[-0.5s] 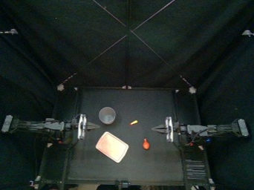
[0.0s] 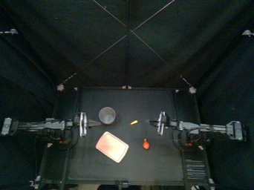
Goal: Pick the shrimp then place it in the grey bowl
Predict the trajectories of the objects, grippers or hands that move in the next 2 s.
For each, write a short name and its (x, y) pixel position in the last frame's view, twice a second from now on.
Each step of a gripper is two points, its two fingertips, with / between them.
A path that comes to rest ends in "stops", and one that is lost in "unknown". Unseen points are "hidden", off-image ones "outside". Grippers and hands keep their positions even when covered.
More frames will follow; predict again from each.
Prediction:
right gripper: (145, 122)/(145, 121) (139, 124)/(139, 118) (133, 126)/(133, 116) (130, 126)/(131, 116) (131, 127)/(132, 117)

